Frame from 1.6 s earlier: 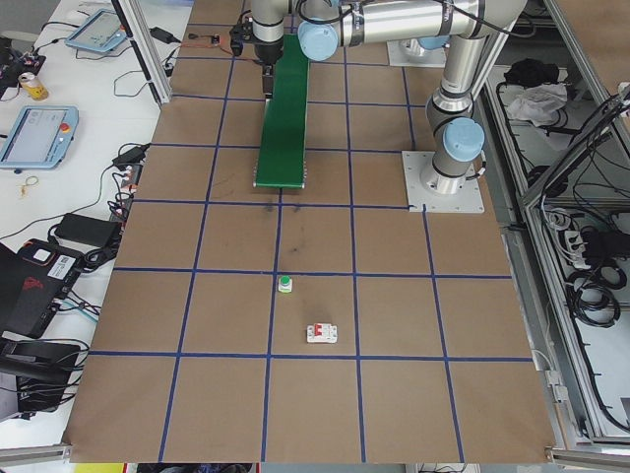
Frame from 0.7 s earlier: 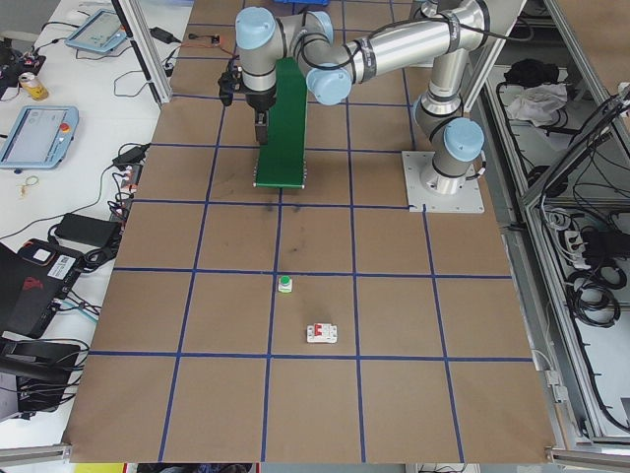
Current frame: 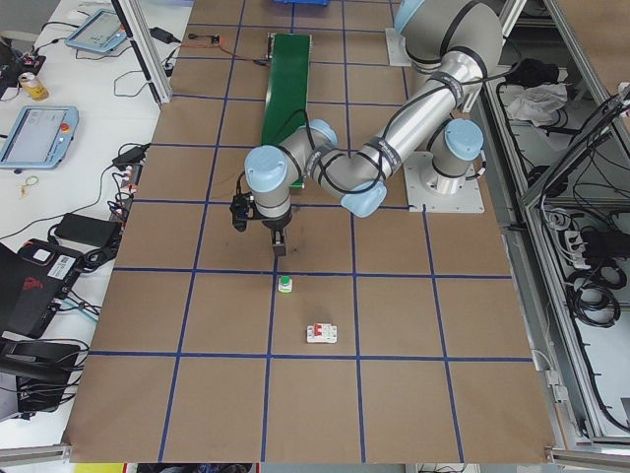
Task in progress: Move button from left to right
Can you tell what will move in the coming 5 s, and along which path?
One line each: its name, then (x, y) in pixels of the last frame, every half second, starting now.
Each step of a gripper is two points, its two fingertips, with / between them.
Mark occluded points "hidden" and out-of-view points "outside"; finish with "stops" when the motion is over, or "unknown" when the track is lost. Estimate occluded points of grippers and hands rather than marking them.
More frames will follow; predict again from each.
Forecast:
green push button with white base: (285, 285) (285, 285) (285, 285) (285, 285) (285, 280) (287, 271) (288, 263) (279, 232) (268, 198) (259, 167) (266, 166)
robot's left gripper: (282, 251)/(280, 221) (291, 290)/(291, 260) (285, 298)/(285, 269) (279, 296)/(279, 267) (281, 284)/(281, 283) (283, 281)/(283, 281) (286, 266)/(286, 266) (277, 235)/(277, 235) (261, 193)/(261, 193) (255, 167)/(255, 167) (261, 165)/(261, 165)

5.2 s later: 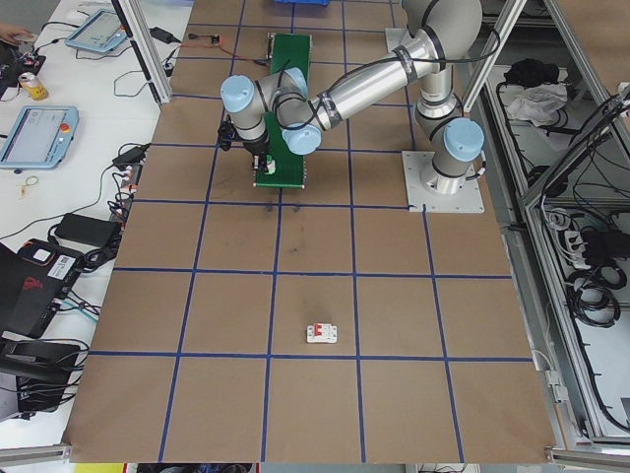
green push button with white base: (269, 166) (276, 168) (280, 163) (281, 153) (282, 143) (283, 133) (283, 124) hidden hidden hidden hidden
robot's left gripper: (267, 167)/(267, 167) (274, 180)/(277, 159) (274, 174)/(277, 151) (288, 144)/(289, 122) (287, 129)/(289, 107) (289, 122)/(291, 98) (292, 119)/(293, 95) (290, 123)/(292, 99) (287, 116)/(291, 94) (287, 112)/(292, 91) (288, 111)/(294, 90)
robot's right gripper: (290, 1)/outside (291, 1)/outside (291, 1)/outside (291, 1)/outside (290, 4)/outside (288, 16)/(288, 2) (287, 34)/(289, 22) stops

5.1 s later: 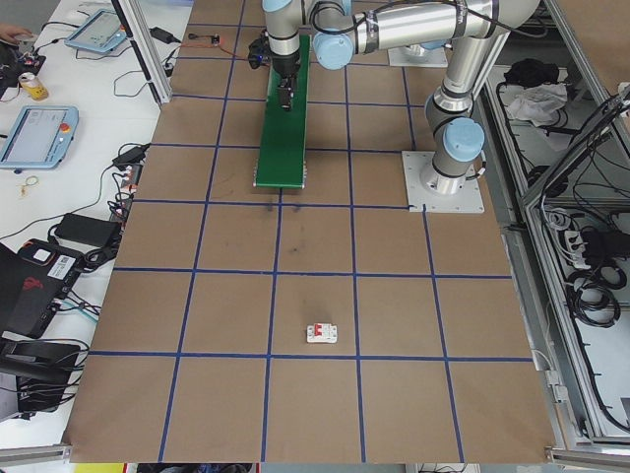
robot's right gripper: (288, 36)/(289, 24) (287, 37)/(290, 25) (287, 41)/(291, 29) (286, 57)/(291, 45) (288, 63)/(291, 52) (287, 60)/(288, 53) (286, 54)/(287, 49) (276, 31)/(277, 25) outside outside outside

